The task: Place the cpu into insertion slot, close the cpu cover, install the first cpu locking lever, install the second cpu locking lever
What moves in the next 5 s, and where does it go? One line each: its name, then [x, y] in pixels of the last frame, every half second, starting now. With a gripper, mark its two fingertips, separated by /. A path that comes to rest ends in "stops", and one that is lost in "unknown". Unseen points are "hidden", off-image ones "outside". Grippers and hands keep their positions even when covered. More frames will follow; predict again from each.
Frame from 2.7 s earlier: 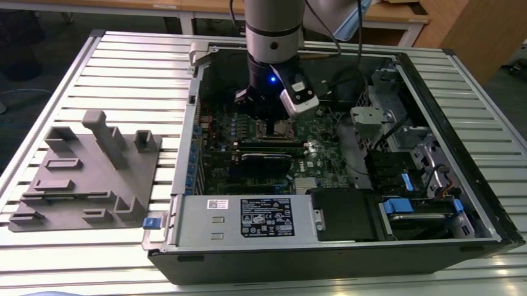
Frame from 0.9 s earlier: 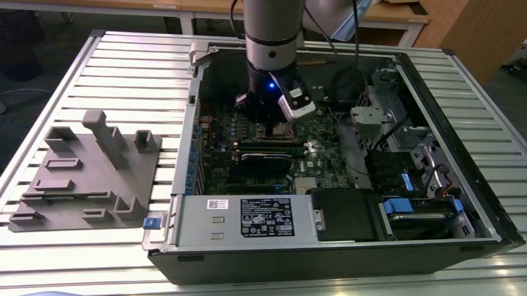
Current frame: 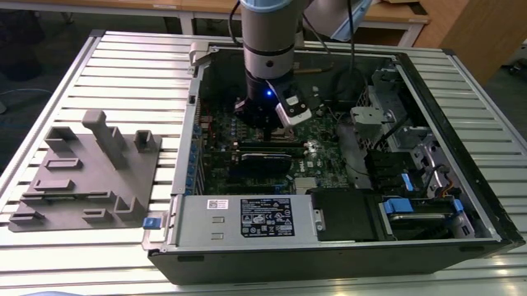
gripper: [268, 137]/[268, 138] [266, 139]/[266, 139] [265, 139]/[265, 139] [263, 138]/[263, 138] [262, 138]/[262, 138] [262, 138]/[261, 138] [262, 140]/[261, 140] [262, 141]/[261, 141] [258, 141]/[258, 141] stops

